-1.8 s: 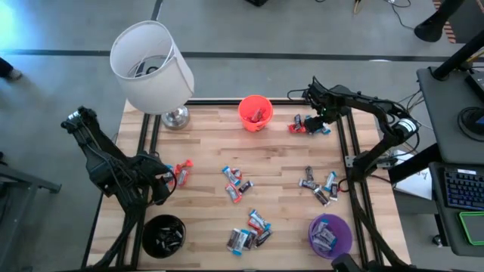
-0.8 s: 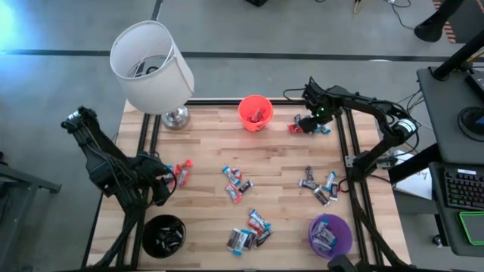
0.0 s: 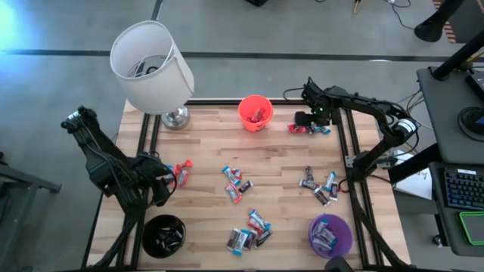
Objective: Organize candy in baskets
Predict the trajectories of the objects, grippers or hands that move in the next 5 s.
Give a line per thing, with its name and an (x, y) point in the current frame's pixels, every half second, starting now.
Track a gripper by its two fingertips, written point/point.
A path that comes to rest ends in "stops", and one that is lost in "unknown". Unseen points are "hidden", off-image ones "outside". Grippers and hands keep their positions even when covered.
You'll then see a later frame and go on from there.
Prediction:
black-wrapped candy bar: hidden hidden (298, 122) hidden hidden hidden hidden hidden hidden (289, 122) (273, 125)
robot's right gripper: (307, 126)/(315, 126) (295, 124)/(303, 124) (292, 122)/(299, 124) (292, 123)/(299, 125) (294, 121)/(301, 123) (294, 124)/(299, 125) (296, 125)/(297, 125) (295, 121)/(295, 121) (302, 124)/(302, 124) (290, 132)/(290, 132) (274, 135)/(274, 135)

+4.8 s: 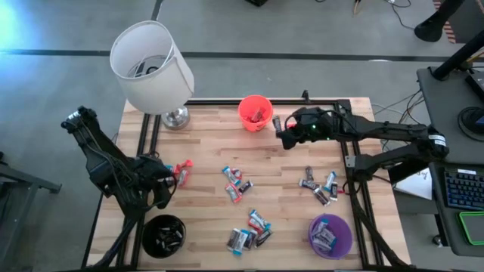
black-wrapped candy bar: (278, 125) (267, 125) (247, 143) (239, 151) (228, 159) (221, 166) (219, 168) (219, 170) (219, 170) (202, 193) (185, 216)
robot's left gripper: (176, 175)/(179, 181) (181, 175)/(185, 182) (194, 166)/(196, 169) (203, 159)/(206, 163) (214, 161)/(218, 165) (217, 162)/(220, 166) (219, 163)/(221, 166) (220, 163)/(220, 164) (220, 163)/(220, 164) (219, 182)/(219, 183) (206, 199)/(206, 199)
robot's right gripper: (279, 135)/(279, 135) (269, 135)/(269, 135) (251, 153)/(251, 153) (246, 160)/(246, 160) (234, 169)/(234, 169) (228, 175)/(228, 175) (226, 176)/(226, 176) (227, 177)/(227, 177) (228, 180)/(227, 175) (251, 185)/(250, 179) (266, 187)/(266, 181)

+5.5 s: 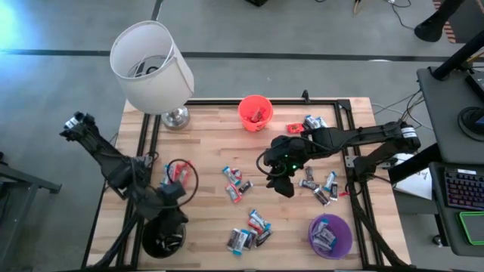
robot's left gripper: (186, 221)/(186, 222) (173, 230)/(173, 231) (178, 215)/(181, 219) (173, 189)/(178, 192) (176, 166)/(181, 170) (178, 155)/(181, 159) (176, 155)/(180, 162) (179, 160)/(182, 167) (180, 160)/(183, 167) (178, 163)/(179, 167) (180, 163)/(180, 164)
robot's right gripper: (268, 187)/(268, 181) (268, 187)/(268, 181) (268, 187)/(268, 181) (267, 187)/(267, 181) (267, 187)/(267, 181) (267, 187)/(267, 181) (266, 186)/(267, 181) (265, 183)/(266, 179) (262, 182)/(265, 177) stops

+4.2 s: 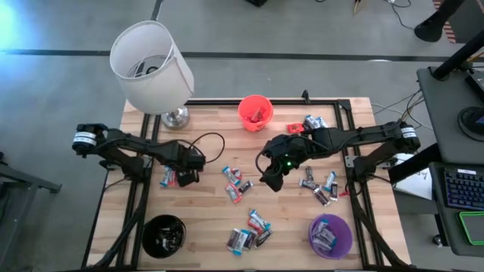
red-wrapped candy bar: hidden hidden hidden hidden (210, 152) (222, 148) (230, 147) (232, 146) (231, 143) stops
robot's left gripper: (179, 161)/(182, 168) (179, 164)/(179, 165) (179, 164)/(179, 164) (189, 162)/(189, 162) (207, 155)/(207, 155) (220, 150)/(220, 150) (229, 151)/(229, 151) (230, 150)/(230, 150) (227, 147)/(227, 147) (227, 144)/(227, 144) (230, 147)/(230, 147)
robot's right gripper: (261, 180)/(263, 176) (261, 179)/(263, 175) (260, 176)/(263, 172) (261, 182)/(264, 177) (249, 172)/(252, 167) (244, 158)/(247, 152) (236, 152)/(241, 144) (234, 146)/(239, 141) (233, 145)/(238, 139) (234, 140)/(239, 136) (235, 138)/(239, 135)

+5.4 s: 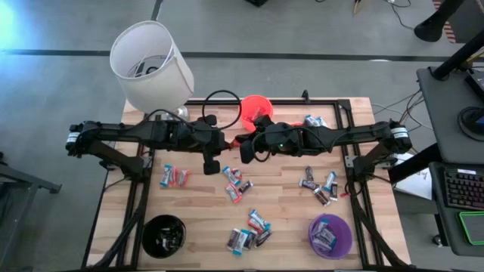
red-wrapped candy bar: (234, 143) (234, 144) (234, 144) (234, 144) (237, 141) hidden hidden hidden (249, 119) stops
robot's left gripper: (231, 146)/(231, 146) (231, 145)/(231, 145) (230, 143)/(230, 143) (230, 142)/(230, 143) (227, 134)/(228, 142) (220, 135)/(221, 143) (216, 136)/(217, 144) (216, 137)/(218, 145) (215, 137)/(216, 145) (211, 139)/(212, 146) (210, 139)/(211, 146)
robot's right gripper: (237, 138)/(237, 138) (234, 142)/(237, 139) (236, 141)/(237, 140) (236, 141)/(236, 141) (240, 138)/(240, 138) (250, 122)/(250, 122) (257, 106)/(258, 106) (256, 109)/(258, 108) (249, 123)/(251, 120) (257, 171)/(258, 167) (262, 194)/(264, 190)

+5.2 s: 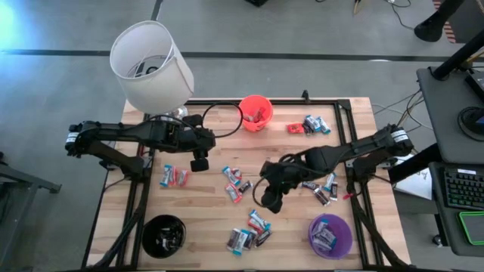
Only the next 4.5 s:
blue-wrapped candy bar: (259, 220) (259, 220) (259, 220) hidden hidden hidden hidden hidden hidden (290, 220)
robot's left gripper: (210, 139)/(211, 147) (207, 151)/(208, 158) stops
robot's right gripper: (263, 199)/(265, 194) (264, 217)/(267, 211) (265, 223)/(268, 215) (262, 227)/(266, 219) (263, 226)/(266, 218) (263, 225)/(267, 217) (265, 223)/(268, 217) (266, 223)/(267, 222) (268, 222)/(269, 222) (285, 226)/(285, 226)

